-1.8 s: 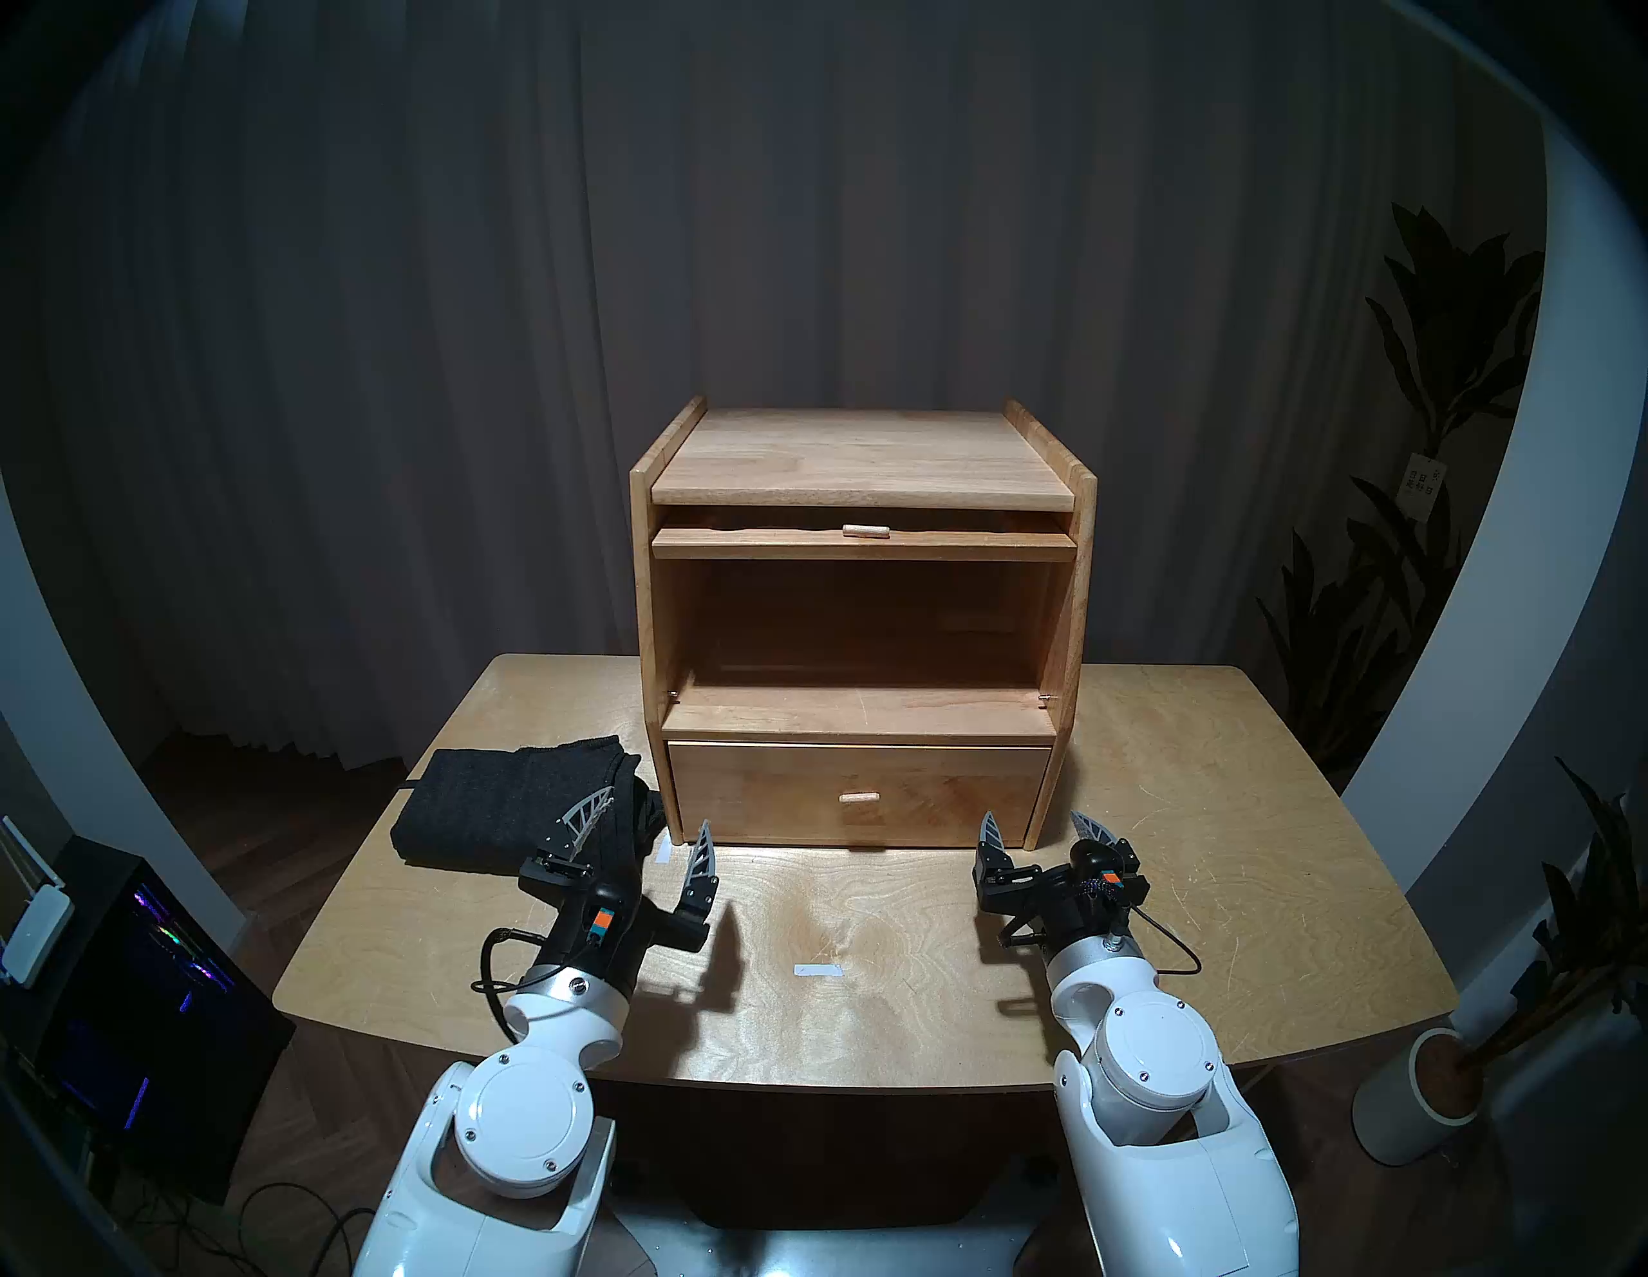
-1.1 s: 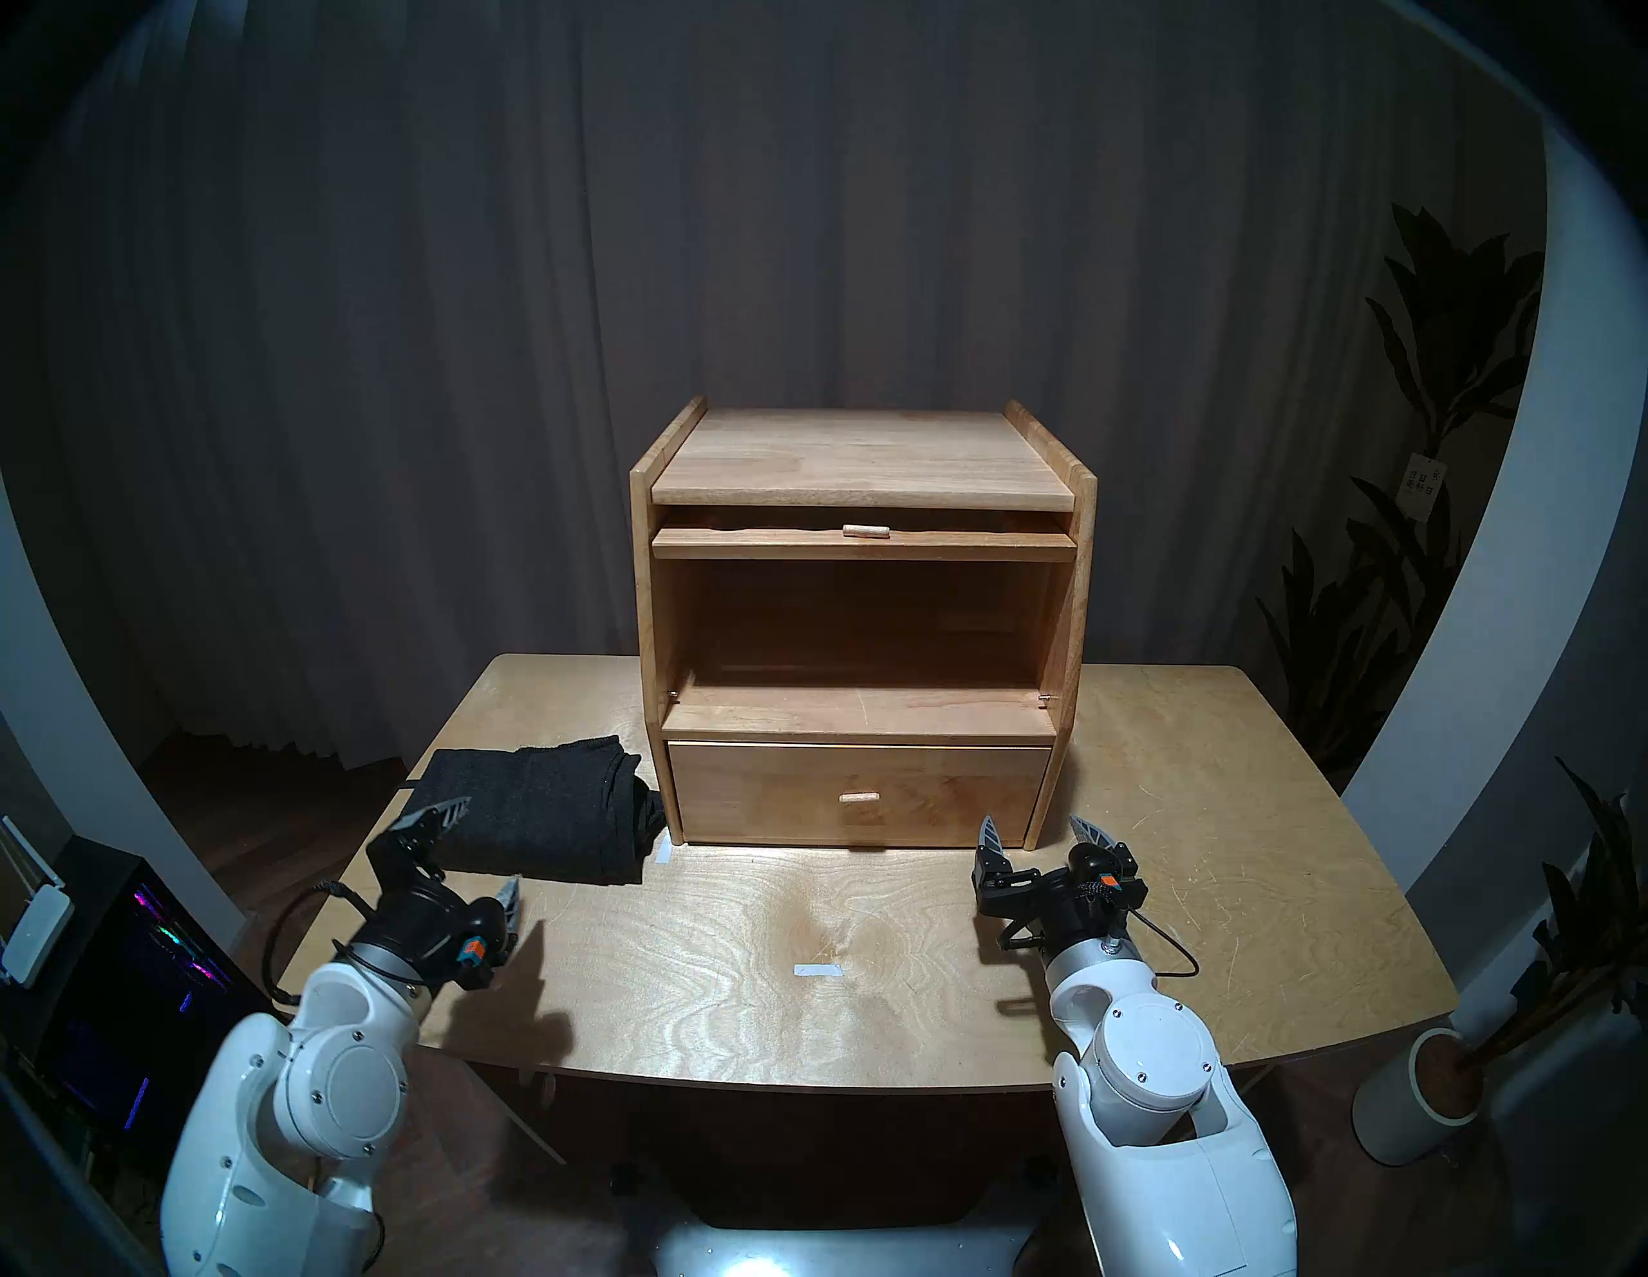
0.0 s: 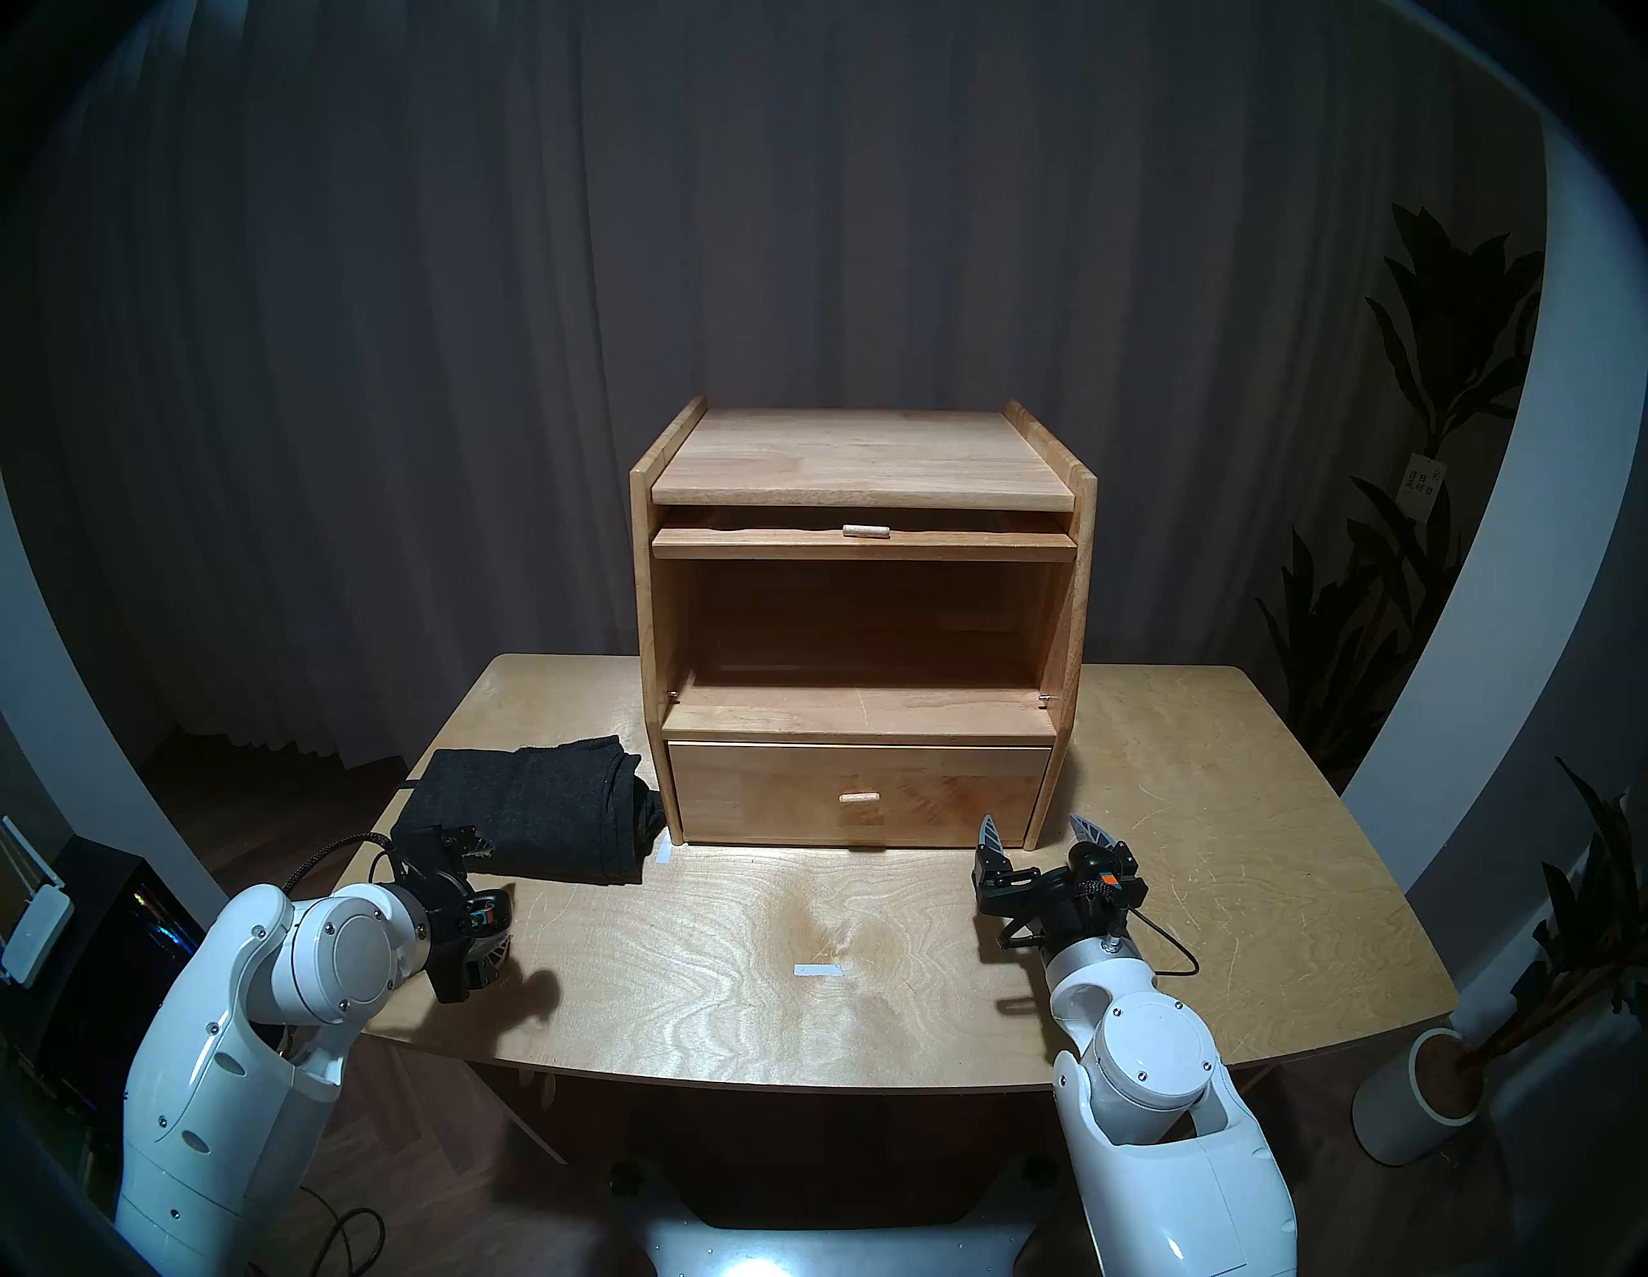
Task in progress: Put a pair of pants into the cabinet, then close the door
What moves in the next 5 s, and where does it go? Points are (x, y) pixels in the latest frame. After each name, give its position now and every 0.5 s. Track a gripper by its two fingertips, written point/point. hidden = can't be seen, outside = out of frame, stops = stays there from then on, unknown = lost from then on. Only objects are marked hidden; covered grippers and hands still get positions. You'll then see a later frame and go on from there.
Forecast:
black folded pants: (528, 808) (531, 808) (537, 805) (555, 787) (564, 770) (577, 752) (720, 723) (827, 699) (854, 680) (834, 660) (821, 640)
robot's left gripper: (492, 852)/(505, 931) (504, 823)/(515, 897) (510, 794)/(518, 865) (550, 811)/(552, 816) (566, 794)/(570, 798) (558, 726)/(563, 729) (672, 714)/(676, 717) (786, 624)/(791, 627) (814, 633)/(819, 636) (781, 603)/(785, 605) (791, 582)/(795, 583)

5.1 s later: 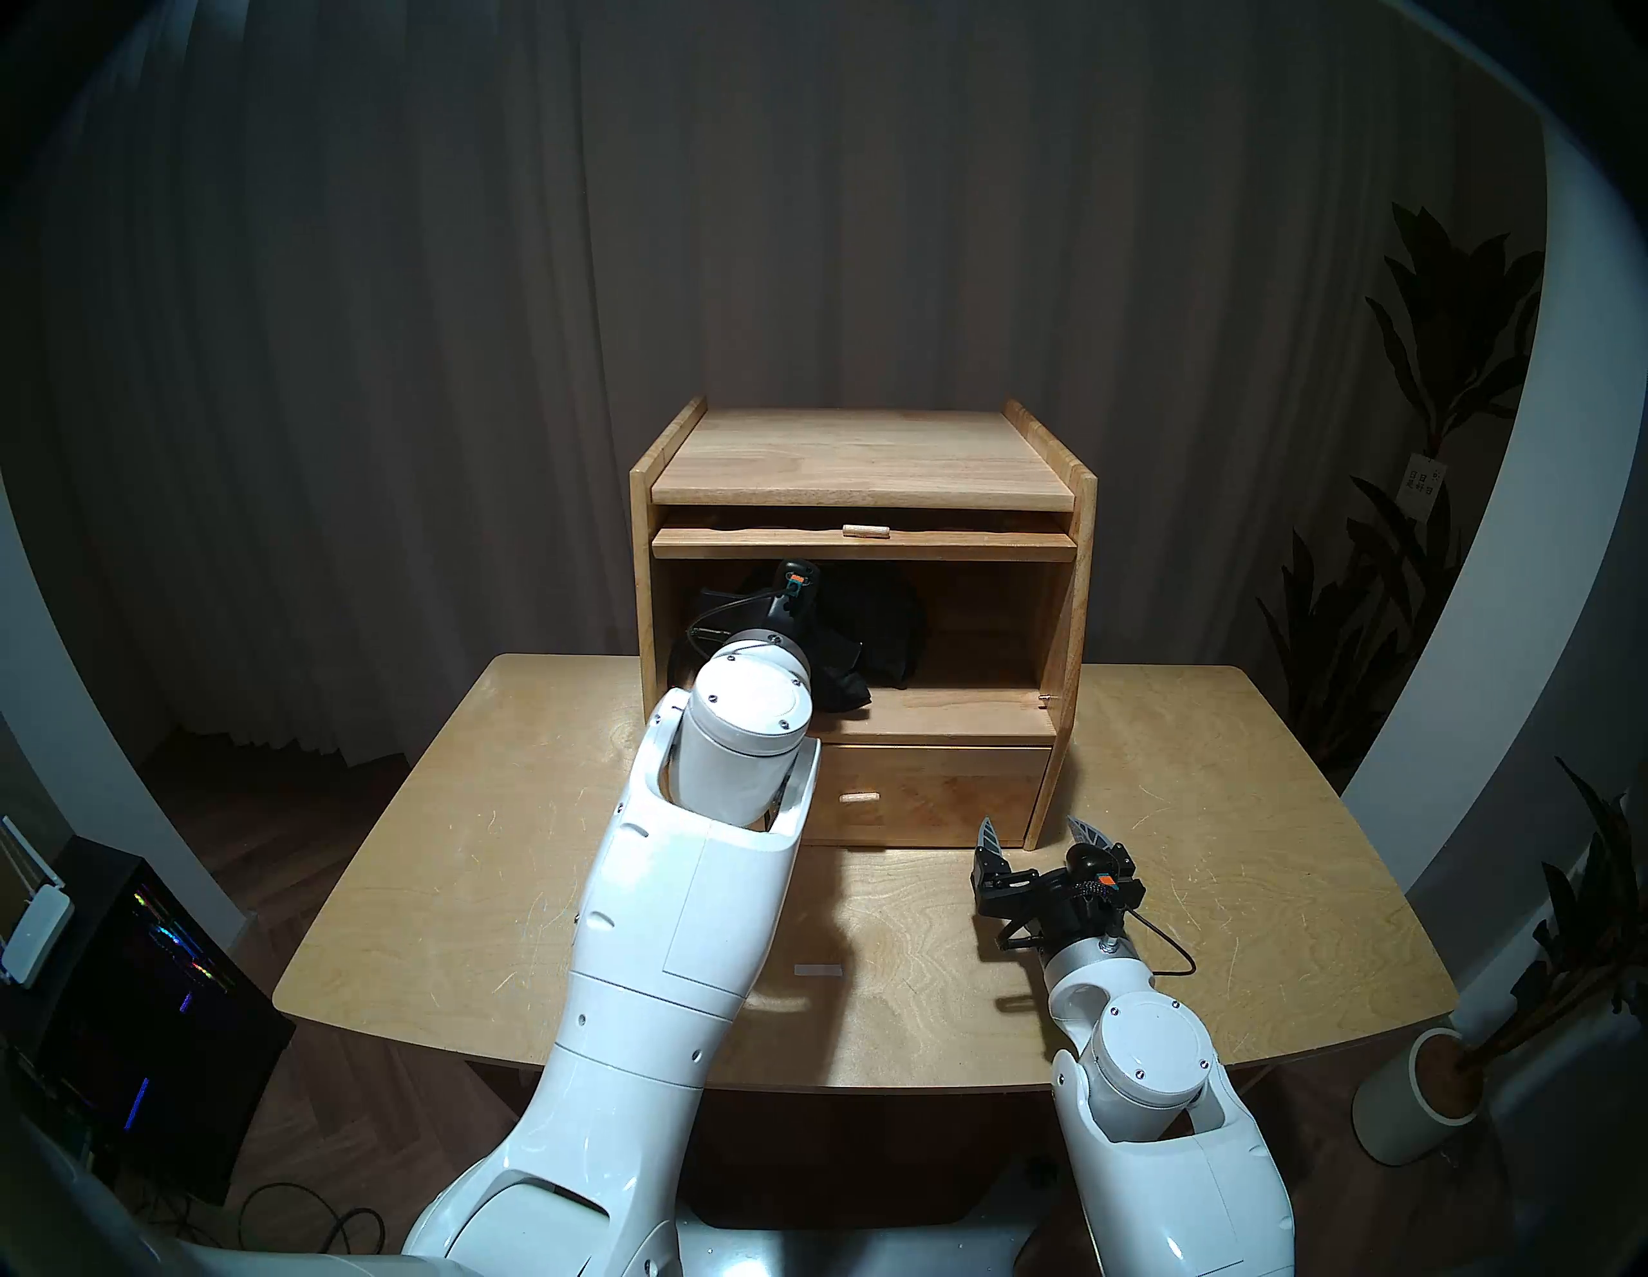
black folded pants: (819, 636) (837, 626) (833, 626) (832, 626) (832, 626) (832, 626) (834, 626) (837, 626) (843, 620) stops
robot's left gripper: (797, 578)/(800, 579) (788, 546)/(859, 573) (813, 594)/(890, 617) (840, 600)/(925, 615) (831, 666)/(919, 677) (778, 696)/(780, 696) (777, 676)/(780, 676) (805, 667)/(807, 667) (785, 659)/(788, 659) (788, 618)/(791, 618) (830, 599)/(832, 599)

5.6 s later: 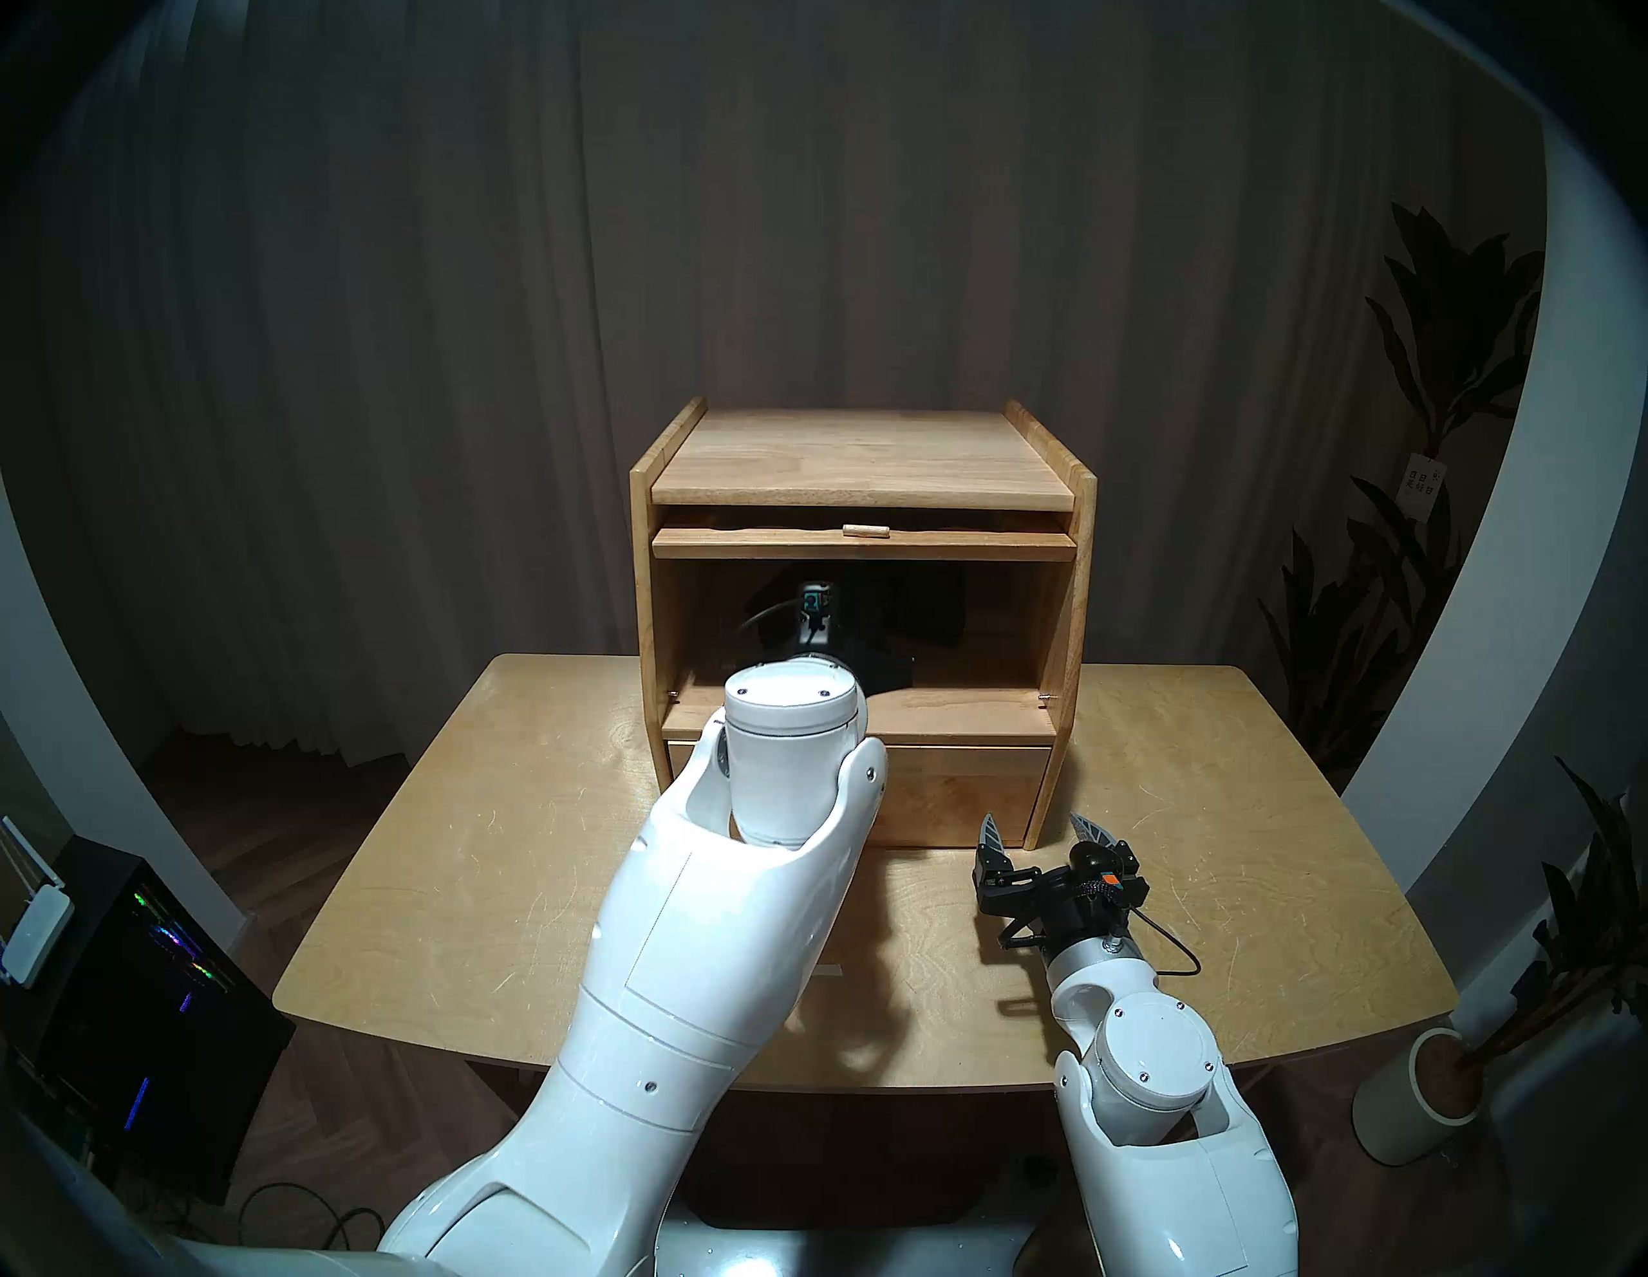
robot's left gripper: (836, 643)/(839, 643) (725, 707)/(727, 707) (669, 737)/(672, 737) (679, 706)/(681, 706) (678, 698)/(681, 698) (726, 695)/(728, 695) (761, 698)/(763, 699) (758, 683)/(760, 683) (768, 658)/(770, 658) (805, 685)/(853, 691) (741, 676)/(823, 693)

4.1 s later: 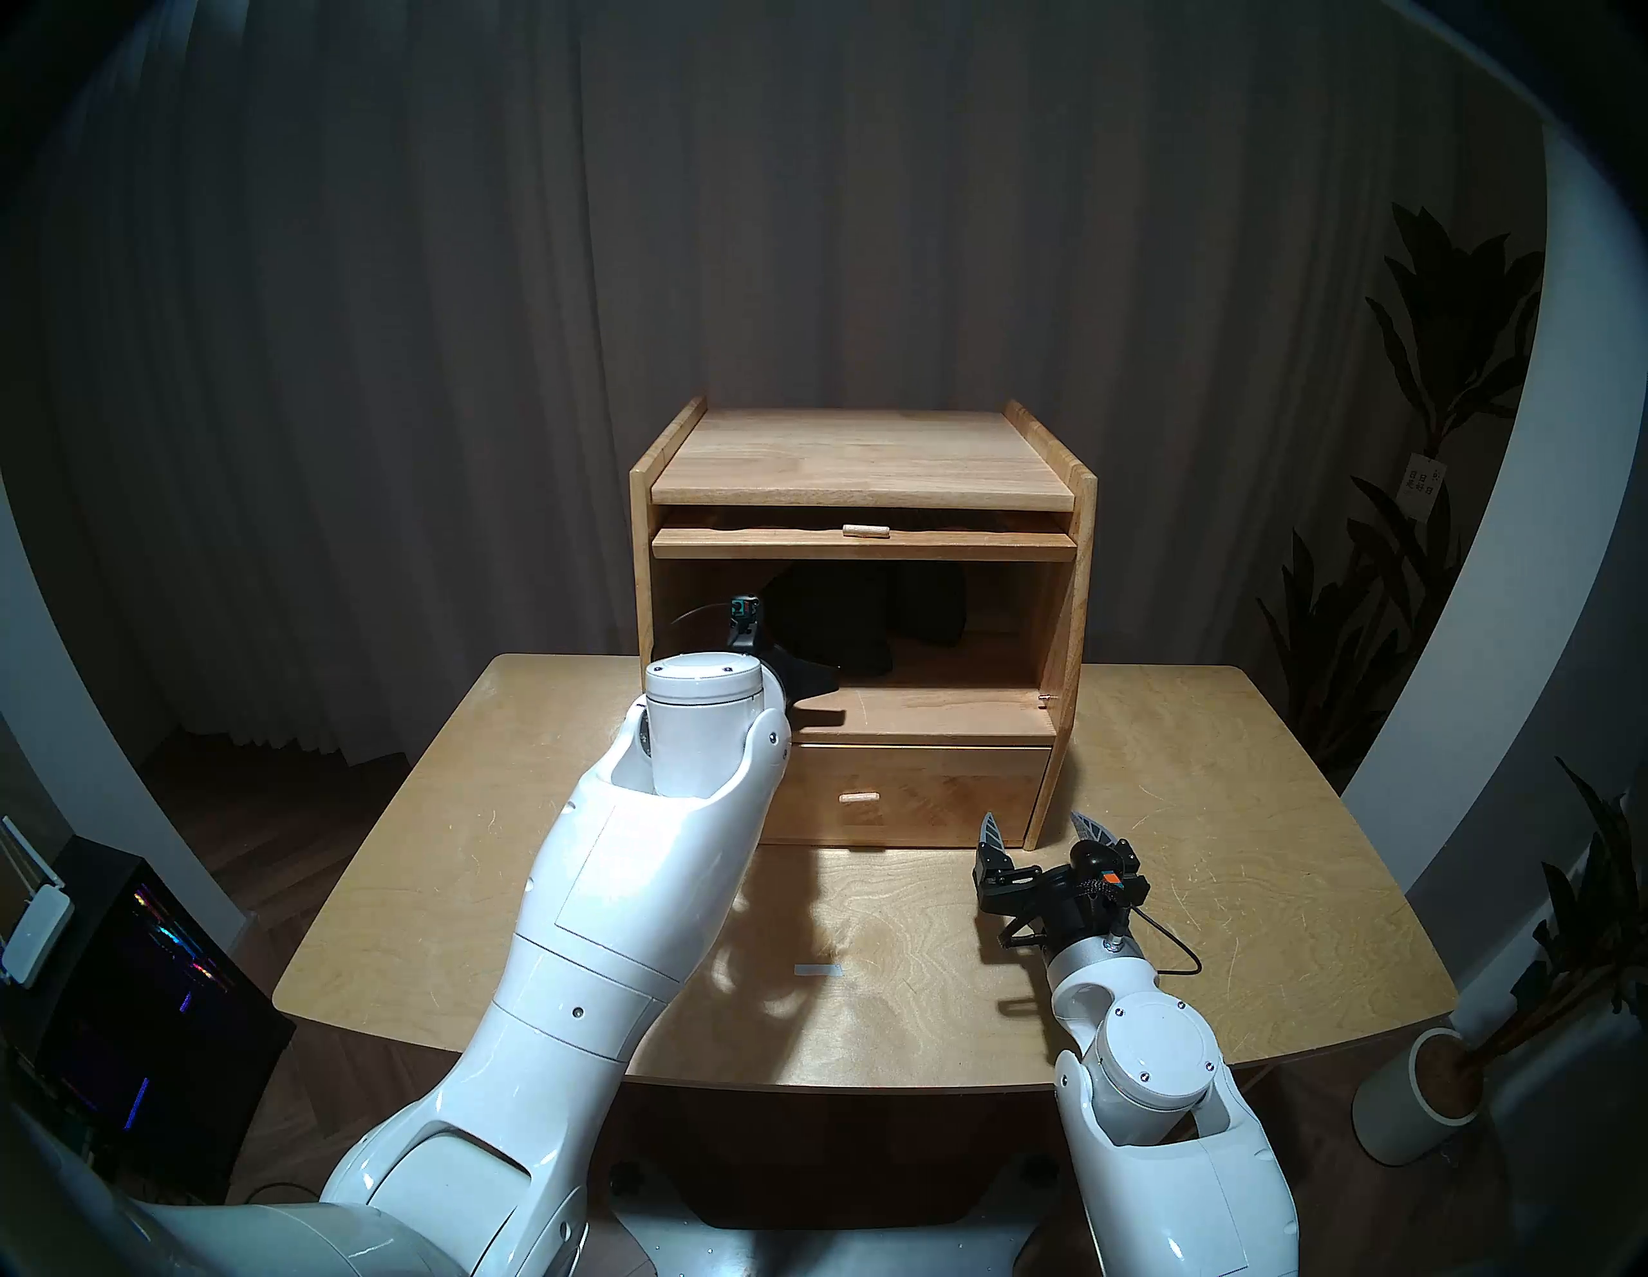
robot's left gripper: (777, 657)/(780, 657) (784, 685)/(862, 698) (726, 675)/(810, 692) (706, 666)/(800, 683) (572, 631)/(679, 648) (509, 657)/(617, 675) (489, 656)/(592, 672) (467, 653)/(564, 665) (473, 631)/(565, 641) (484, 615)/(569, 628) (491, 615)/(568, 635)
robot's right gripper: (1065, 813)/(989, 814) (1064, 815)/(989, 816) (1063, 816)/(988, 817) (1063, 816)/(988, 817) (1075, 798)/(998, 799) (1134, 693)/(1047, 718) (1077, 671)/(1006, 732) (1012, 604)/(963, 682) (1016, 551)/(969, 624) (981, 511)/(929, 580) (1009, 523)/(986, 594)

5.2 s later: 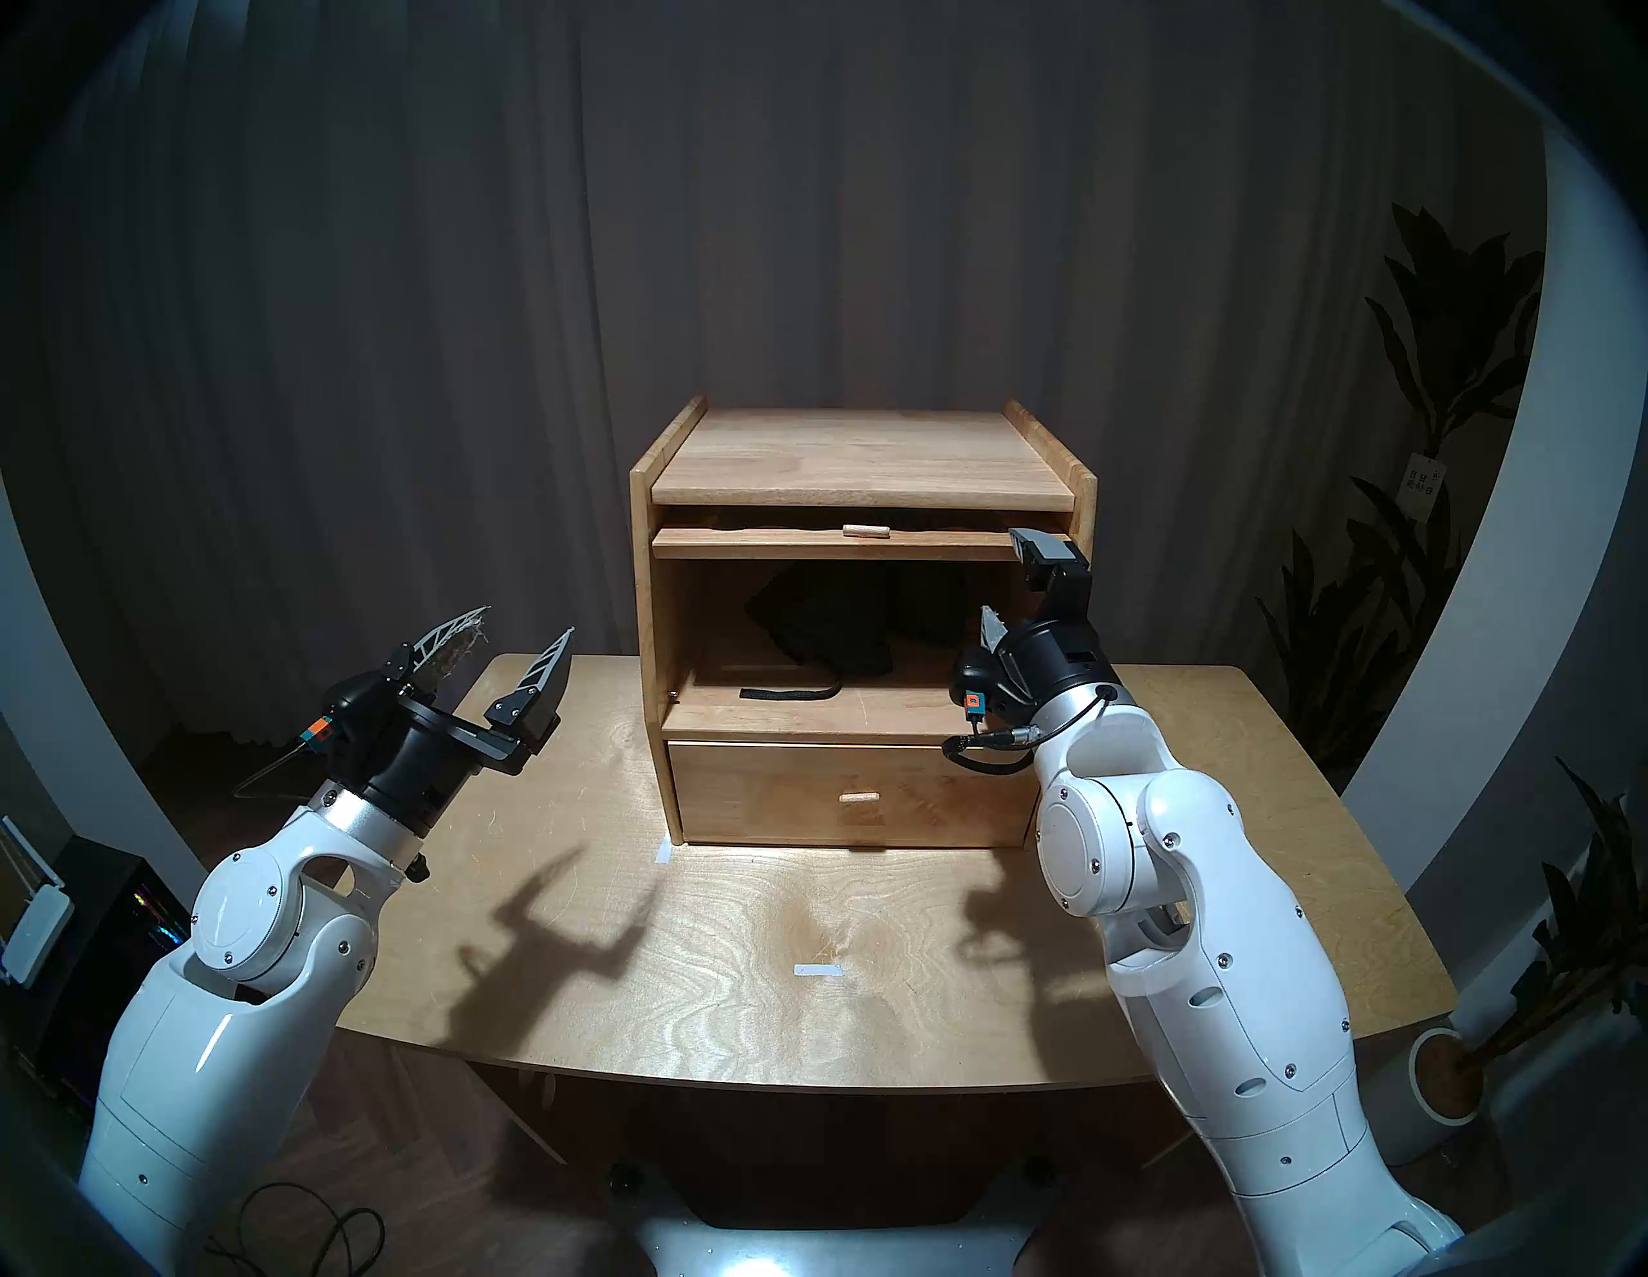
wooden cabinet door with wavy window: (863, 507) (863, 507) (863, 507) (863, 510) (864, 522) (864, 532) (863, 544) (865, 556) stops
robot's right gripper: (1014, 531)/(989, 604) (985, 537)/(957, 605) (961, 514)/(942, 581) (960, 470)/(939, 538) (959, 521)/(951, 541) (964, 548)/(958, 561) (953, 575)/(947, 586) (981, 600)/(975, 609) (986, 622)/(982, 629) (1011, 600)/(1007, 606) (1085, 583)/(1039, 648)

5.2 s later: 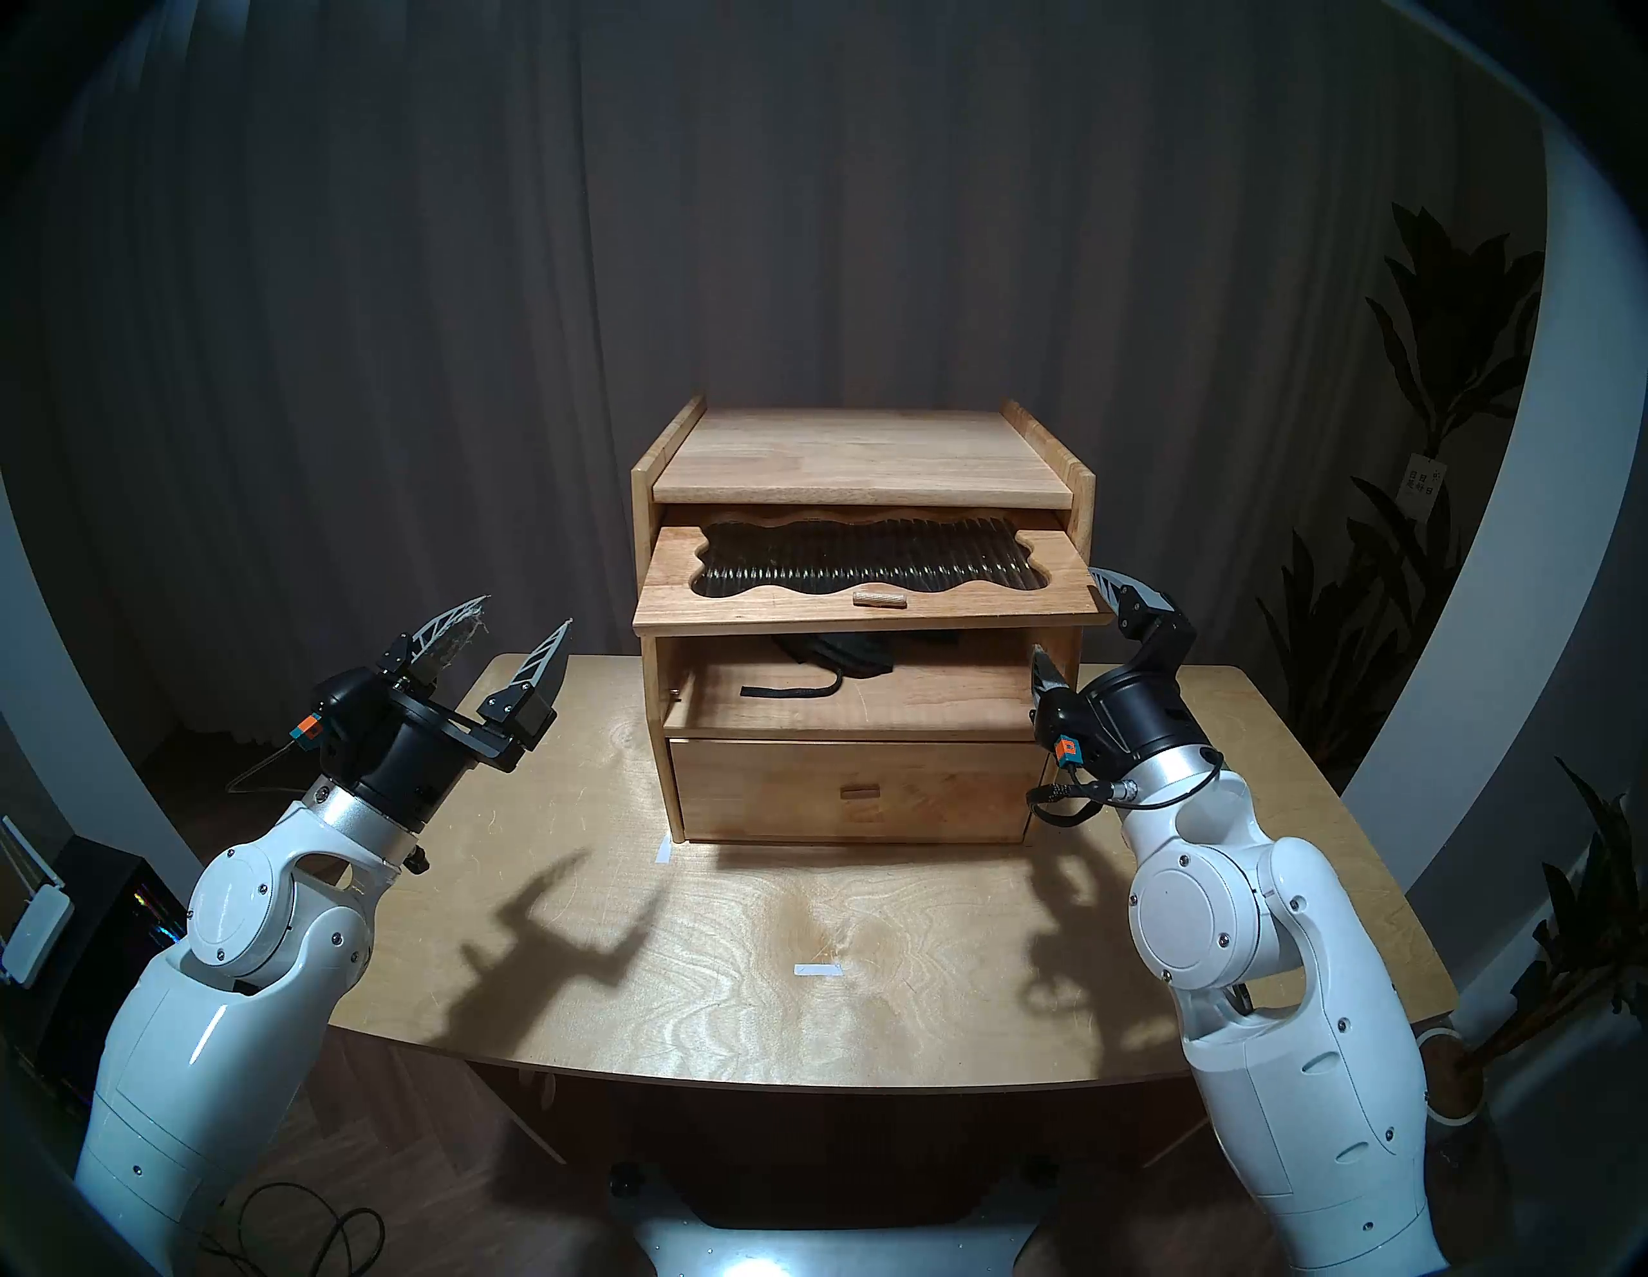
wooden cabinet door with wavy window: (868, 559) (869, 561) (870, 564) (870, 564) (870, 564) (868, 562) (870, 569) (865, 592) (860, 611) stops
robot's right gripper: (1090, 572)/(1040, 643) (1017, 575)/(1012, 584) (1034, 591)/(1026, 602) (1039, 612)/(1032, 621) (1022, 592)/(999, 626) (989, 538)/(943, 610) (983, 592)/(971, 610) (967, 632)/(958, 645) (945, 705)/(936, 720) (1034, 597)/(956, 668) (1256, 584)/(1163, 603)

